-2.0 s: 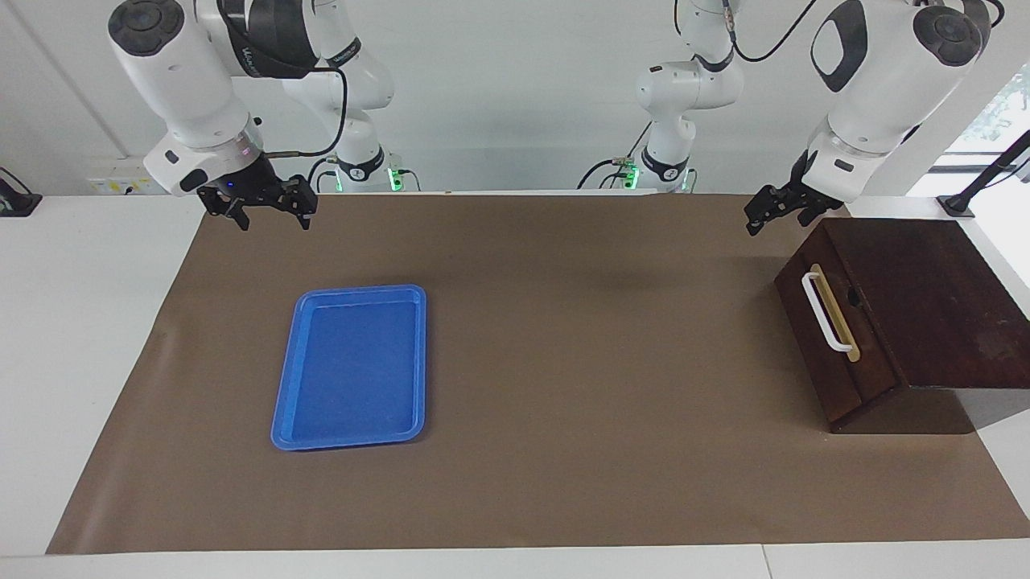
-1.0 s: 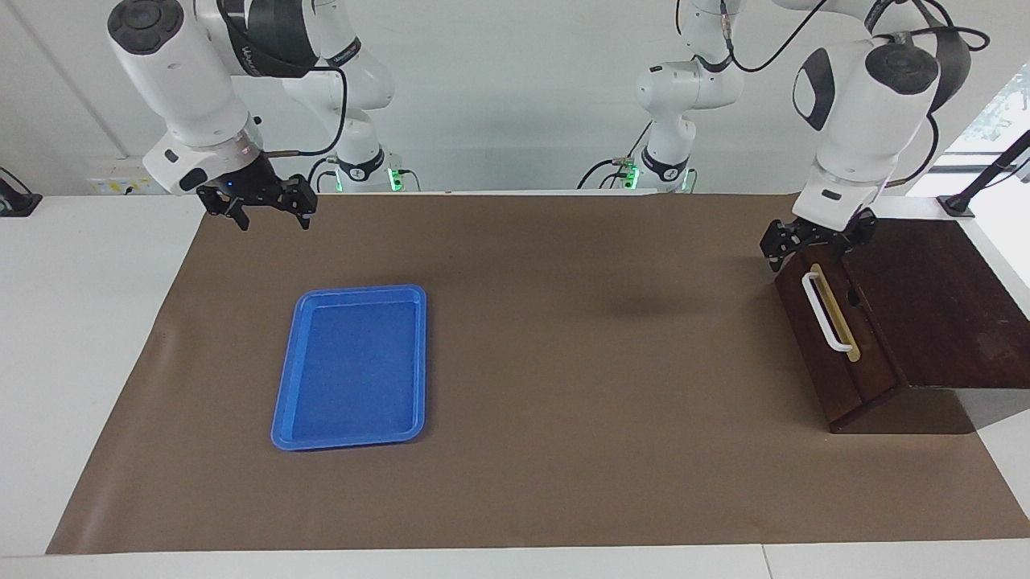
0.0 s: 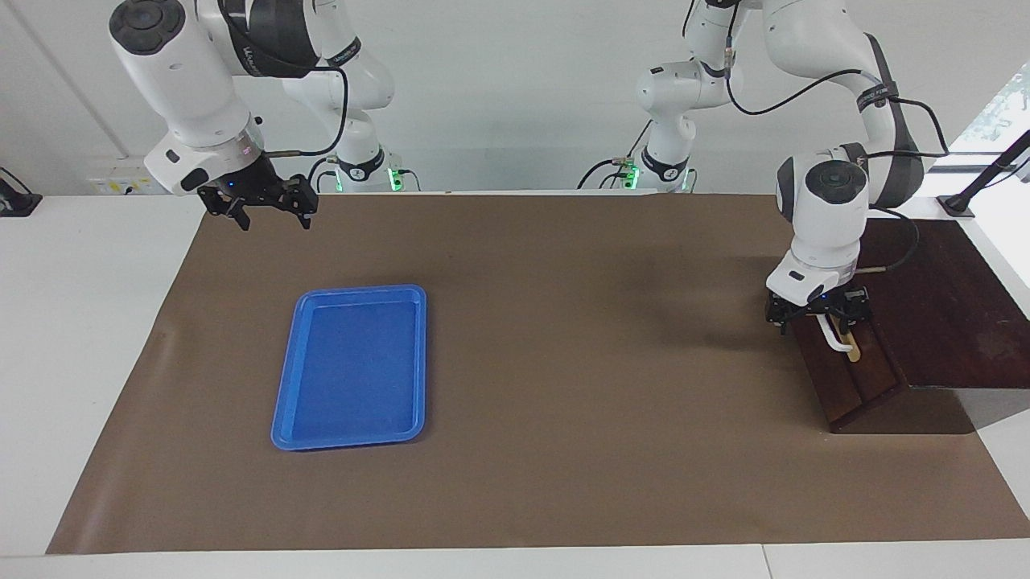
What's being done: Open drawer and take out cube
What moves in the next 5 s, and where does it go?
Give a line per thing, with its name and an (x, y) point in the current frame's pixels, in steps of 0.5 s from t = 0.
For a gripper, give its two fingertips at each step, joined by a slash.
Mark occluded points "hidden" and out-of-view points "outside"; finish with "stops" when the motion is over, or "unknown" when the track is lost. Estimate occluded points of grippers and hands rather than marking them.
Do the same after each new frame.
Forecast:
wooden drawer with white handle: (896, 317) (891, 317) (811, 317) stops
yellow cube: hidden hidden (787, 306) (787, 306) (787, 306) (787, 306) (787, 305) (775, 289) (706, 285) (597, 285) (588, 286)
robot's left gripper: (786, 331)/(840, 330) (740, 343)/(791, 339) (678, 343)/(726, 338) (709, 325)/(759, 312) (809, 310)/(854, 294) (785, 318)/(827, 303) (786, 318)/(808, 308) (788, 301)/(810, 288) (662, 296)/(673, 275) (611, 299)/(611, 276) (604, 300)/(598, 277)
robot's right gripper: (248, 225)/(304, 224) (251, 225)/(307, 224) (251, 225)/(307, 224) (252, 225)/(308, 224) (252, 225)/(308, 224) (260, 228)/(317, 226) (266, 228)/(322, 225) (263, 229)/(319, 226) (333, 248)/(374, 256) (435, 256)/(463, 278) (496, 272)/(518, 303)

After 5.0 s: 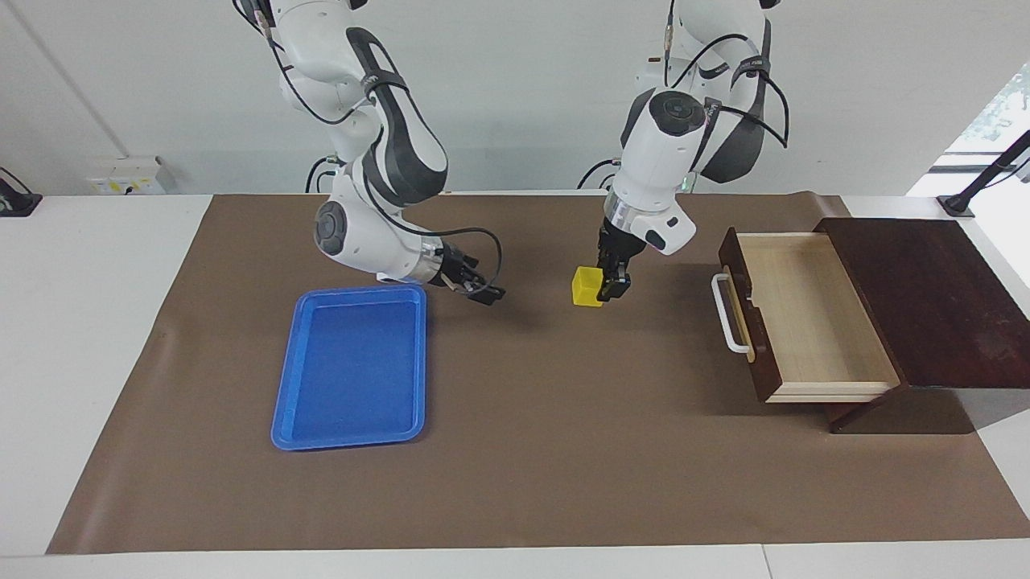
wooden drawer with white handle: (808, 317) (808, 317) (808, 317) (808, 317) (808, 317) (808, 317) (808, 317) (809, 316) (824, 315) (870, 316) (896, 317)
yellow cube: (589, 286) (577, 285) (568, 283) (565, 281) (565, 280) (565, 281) (531, 299) (427, 331) (403, 339) (391, 352) (386, 360)
robot's left gripper: (605, 300)/(599, 278) (591, 295)/(583, 273) (584, 294)/(576, 272) (581, 292)/(573, 271) (582, 292)/(573, 271) (584, 294)/(575, 271) (646, 319)/(633, 281) (740, 334)/(729, 294) (762, 335)/(751, 295) (827, 333)/(813, 294) (842, 332)/(833, 294)
robot's right gripper: (494, 271)/(516, 302) (525, 276)/(543, 310) (542, 272)/(560, 307) (550, 269)/(568, 304) (558, 280)/(568, 302) (559, 281)/(569, 302) (543, 293)/(550, 317) (419, 327)/(420, 353) (394, 334)/(395, 360) (382, 347)/(383, 372) (387, 353)/(389, 377)

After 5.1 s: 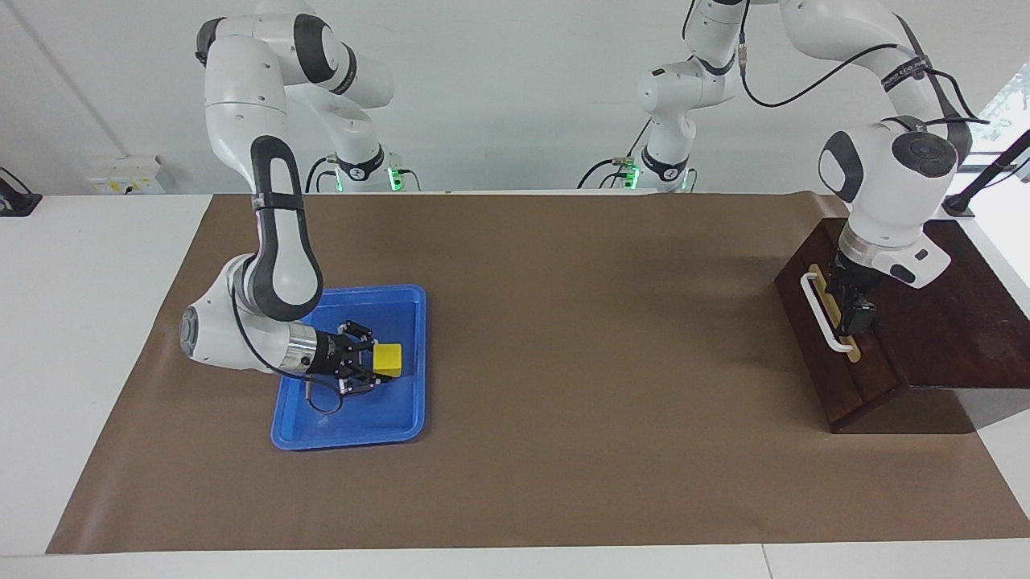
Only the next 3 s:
robot's left gripper: (841, 332)/(833, 294) (830, 318)/(832, 279) (771, 262)/(810, 239) (742, 237)/(790, 227) (733, 226)/(782, 219) stops
robot's right gripper: (387, 352)/(389, 378) (379, 345)/(383, 386) (361, 337)/(370, 377) (309, 281)/(343, 306) (250, 235)/(308, 235) (236, 218)/(295, 213) (234, 227)/(293, 223)

